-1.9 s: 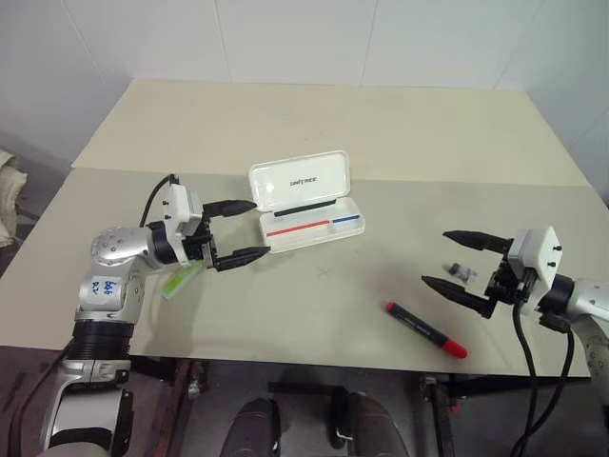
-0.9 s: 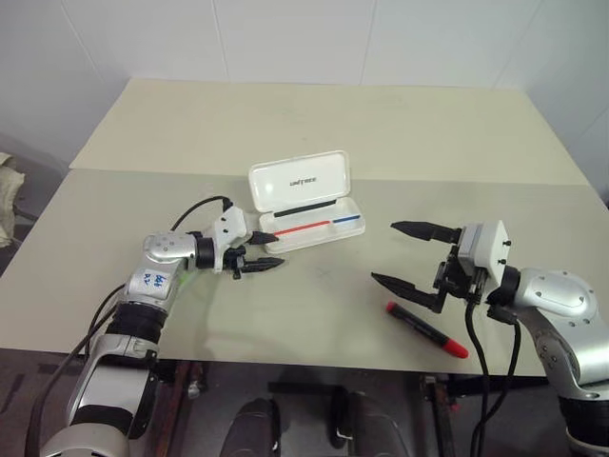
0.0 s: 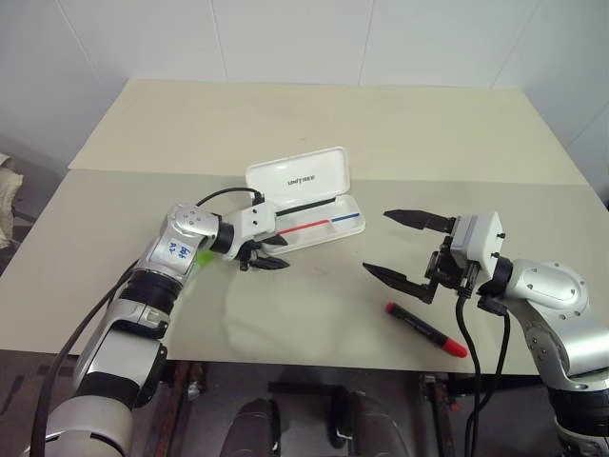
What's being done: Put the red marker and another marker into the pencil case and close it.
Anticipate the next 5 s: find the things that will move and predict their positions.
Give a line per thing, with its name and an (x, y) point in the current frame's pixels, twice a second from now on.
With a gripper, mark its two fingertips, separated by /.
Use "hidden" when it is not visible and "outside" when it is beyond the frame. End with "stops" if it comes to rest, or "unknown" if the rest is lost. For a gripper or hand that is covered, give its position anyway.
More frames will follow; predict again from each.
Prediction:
white pencil case: (304, 200) (313, 205) (323, 223) (330, 247) (333, 245) (333, 245) (332, 246) (332, 246) (329, 246) stops
black marker with red cap: (427, 331) (427, 331) (427, 331) (427, 331) (427, 331) (427, 331) (427, 331) (427, 331) (428, 327) (428, 323) (384, 288)
green highlighter: (192, 271) (194, 271) (195, 271) hidden hidden hidden (186, 276) (185, 276) (183, 277) (181, 278) (178, 278)
left gripper: (288, 244)/(290, 266) (291, 250)/(293, 263) (292, 267)/(294, 276) (291, 288)/(292, 296) (302, 277)/(299, 310) (308, 274)/(302, 315) (288, 249)/(283, 294) (257, 233)/(253, 278) (239, 228)/(237, 272) (234, 223)/(233, 269) (231, 218)/(233, 264)
right gripper: (383, 213)/(363, 264) (386, 213)/(367, 265) (399, 217)/(380, 269) (413, 219)/(392, 270) (411, 217)/(389, 268) (407, 217)/(385, 268) (424, 256)/(398, 298) (440, 298)/(414, 331) (436, 314)/(420, 334) (431, 317)/(422, 329) (388, 282)/(381, 296)

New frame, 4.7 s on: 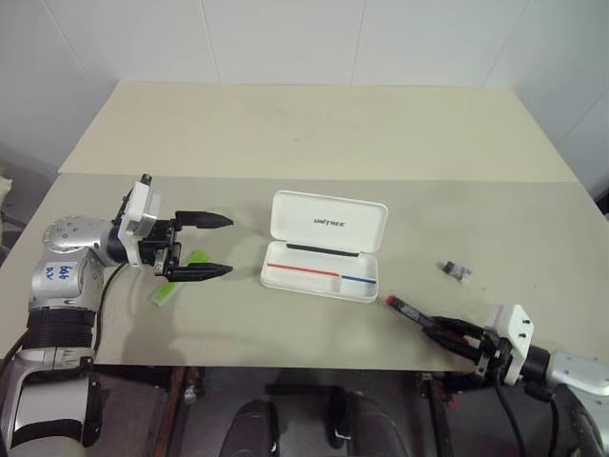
white pencil case: (324, 247) (324, 247) (317, 244) (310, 244) (310, 244) (315, 245) (315, 245) (315, 245) (317, 246) stops
black marker with red cap: (427, 323) (355, 265) (315, 253) (310, 255) (310, 255) (315, 254) (315, 254) (315, 254) (317, 254) stops
green highlighter: (180, 278) (177, 278) (169, 282) (164, 287) (164, 287) (170, 282) (170, 282) (178, 275) (211, 244) (244, 254) (277, 263)
left gripper: (234, 223)/(233, 268) (229, 215)/(233, 261) (233, 205)/(241, 252) (235, 206)/(244, 251) (207, 215)/(225, 257) (148, 262)/(183, 288) (156, 272)/(180, 288) (170, 272)/(183, 281) (208, 238)/(219, 250) (242, 247)/(248, 260) (276, 255)/(278, 270)
right gripper: (430, 317)/(422, 328) (360, 258)/(354, 275) (321, 248)/(317, 261) (315, 238)/(312, 278) (309, 227)/(310, 280) (337, 212)/(330, 264) (342, 211)/(334, 263) (346, 210)/(337, 262) (347, 208)/(338, 260) (368, 213)/(352, 263) (389, 217)/(367, 265)

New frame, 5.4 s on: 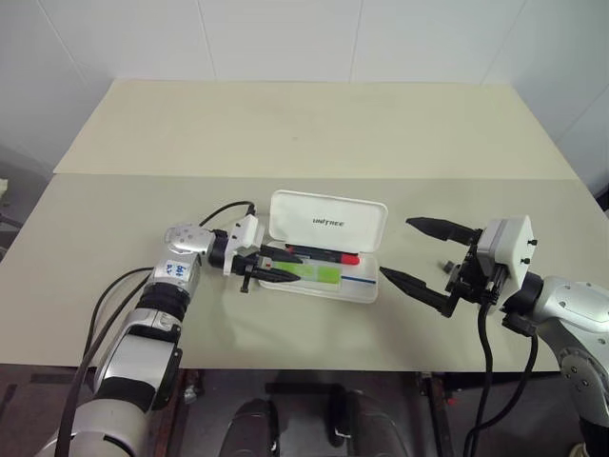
white pencil case: (324, 246) (324, 246) (324, 246) (327, 242) (327, 242) (322, 242) (317, 241) stops
black marker with red cap: (324, 255) (324, 255) (324, 255) (326, 252) (326, 252) (322, 252) (318, 250) stops
green highlighter: (304, 271) (302, 276) (301, 279) (303, 274) (303, 271) (299, 272) (295, 271) stops
small gray eraser: (457, 270) (457, 270) (457, 270) (457, 270) (457, 270) (453, 268) (447, 265) (439, 265) (388, 249) (350, 276) (346, 282)
left gripper: (304, 262)/(302, 278) (307, 252)/(302, 284) (305, 247)/(300, 288) (306, 245)/(304, 284) (302, 238)/(299, 284) (290, 220)/(284, 268) (283, 214)/(273, 264) (282, 212)/(272, 263) (275, 226)/(267, 275) (269, 237)/(264, 285) (269, 239)/(264, 287)
right gripper: (405, 220)/(379, 268) (405, 216)/(379, 263) (403, 215)/(376, 263) (402, 215)/(376, 263) (403, 223)/(382, 268) (441, 238)/(421, 272) (456, 250)/(439, 277) (433, 258)/(424, 266) (379, 242)/(373, 251) (341, 269)/(335, 279) (336, 272)/(331, 289)

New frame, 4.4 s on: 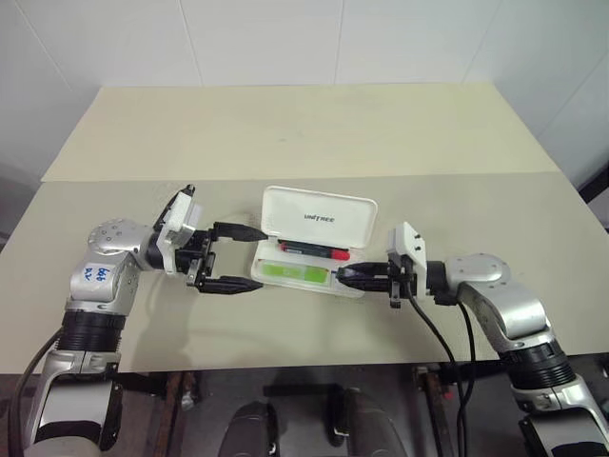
white pencil case: (314, 241) (312, 242) (312, 242) (312, 242) (312, 242) (319, 242) (325, 243) (325, 258) (324, 265) (324, 268) (324, 271)
black marker with red cap: (314, 251) (313, 251) (313, 251) (313, 251) (313, 251) (320, 253) (325, 253) (326, 262) hidden hidden hidden
green highlighter: (292, 271) (290, 272) (290, 272) (290, 272) (290, 272) (297, 273) (300, 273) (303, 280) hidden hidden hidden
small gray eraser: (351, 274) (346, 282) (344, 283) (344, 283) (344, 283) (350, 284) (353, 286) (356, 290) hidden hidden hidden
left gripper: (269, 237)/(264, 285) (269, 239)/(264, 288) (270, 238)/(265, 287) (255, 234)/(255, 271) (233, 228)/(235, 238) (237, 197)/(239, 202) (271, 190)/(273, 195) (281, 206)/(283, 210) (292, 228)/(293, 232) (305, 251)/(305, 255) (316, 269)/(316, 274)
right gripper: (342, 268)/(336, 277) (337, 275)/(332, 287) (331, 260)/(325, 299) (361, 242)/(351, 284) (397, 220)/(381, 264) (398, 218)/(381, 261) (396, 216)/(378, 259) (393, 221)/(375, 264) (394, 233)/(377, 276) (395, 246)/(381, 291) (396, 254)/(383, 300)

